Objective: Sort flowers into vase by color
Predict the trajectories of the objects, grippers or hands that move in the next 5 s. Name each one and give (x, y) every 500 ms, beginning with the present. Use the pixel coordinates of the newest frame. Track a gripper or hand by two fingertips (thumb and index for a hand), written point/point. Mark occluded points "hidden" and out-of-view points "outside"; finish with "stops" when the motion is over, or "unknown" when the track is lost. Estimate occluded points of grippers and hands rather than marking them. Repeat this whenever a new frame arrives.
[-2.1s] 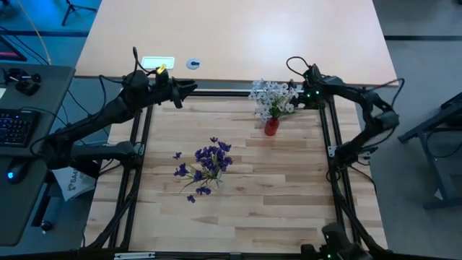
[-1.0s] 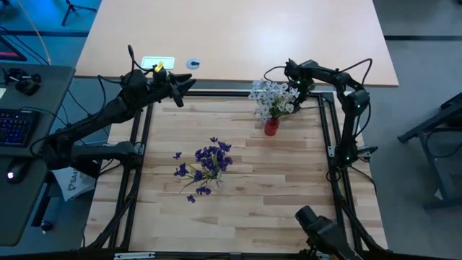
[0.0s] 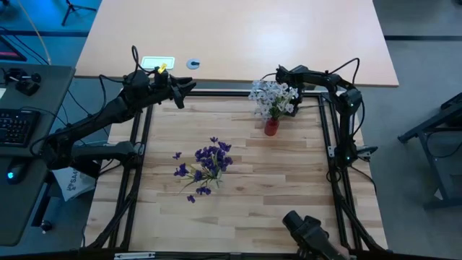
white flower bunch: (284, 105) (284, 86) (291, 72) (307, 77) (284, 101) (270, 102) (269, 98) (271, 93) (273, 91) (276, 91) (278, 93)
robot's left gripper: (192, 79)/(196, 83) (189, 74)/(192, 78) (187, 72)/(191, 76) (185, 70)/(189, 73) (184, 70)/(189, 73) (184, 68)/(189, 72) (184, 67)/(189, 72) (183, 66)/(188, 71) (181, 64)/(187, 69) stops
robot's right gripper: (291, 115)/(294, 107) (289, 104)/(290, 104) (293, 72)/(294, 72) (303, 90)/(303, 90) (273, 126)/(273, 126) (261, 122)/(261, 122) (265, 105)/(265, 105) (269, 99)/(269, 99) (270, 102)/(270, 102) (271, 105)/(272, 104) (271, 106)/(277, 100)

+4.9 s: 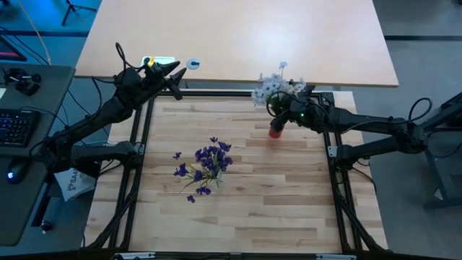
white flower bunch: (279, 93) (275, 93) (274, 92) (279, 95) (281, 98) (282, 100) stops
robot's left gripper: (180, 63)/(186, 68) (180, 64)/(186, 69) (181, 66)/(186, 71) (180, 62)/(185, 67) (180, 62)/(185, 67) (179, 61)/(185, 66) (178, 59)/(184, 64) (180, 58)/(184, 63) (182, 59)/(185, 64) (193, 100)/(193, 101) (187, 122)/(187, 122)
robot's right gripper: (271, 107)/(276, 103) (270, 104)/(278, 96) (269, 102)/(273, 97) (277, 104)/(277, 104) (276, 108)/(277, 107) (275, 114)/(279, 110) (276, 114)/(283, 107) (279, 119)/(283, 110) (288, 100)/(289, 91) (289, 99)/(289, 98) (291, 98)/(291, 98)

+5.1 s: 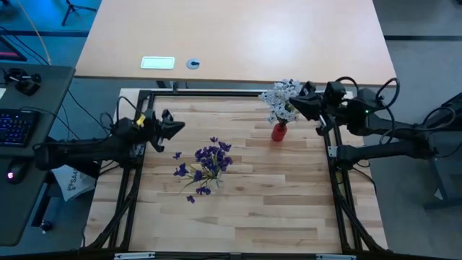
robot's left gripper: (185, 124)/(185, 124) (186, 126)/(186, 126) (189, 132)/(189, 132) (189, 129)/(189, 129) (189, 129)/(189, 129) (187, 128)/(187, 128) (182, 127)/(182, 127) (178, 129)/(178, 129) stops
robot's right gripper: (291, 99)/(291, 99) (294, 132)/(294, 132) (303, 162)/(303, 162) (285, 149)/(285, 149) (287, 147)/(287, 147) (287, 153)/(287, 153) (287, 153)/(287, 153) (285, 159)/(285, 159) (287, 159)/(287, 159) (294, 153)/(294, 153) (293, 154)/(293, 154)

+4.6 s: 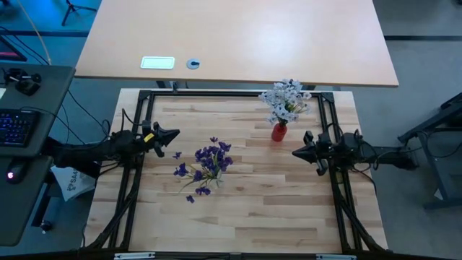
human hand: outside outside outside outside outside outside outside (0, 178)/(7, 171) (1, 172)/(14, 162) (1, 170)/(15, 158) (1, 169)/(14, 157)

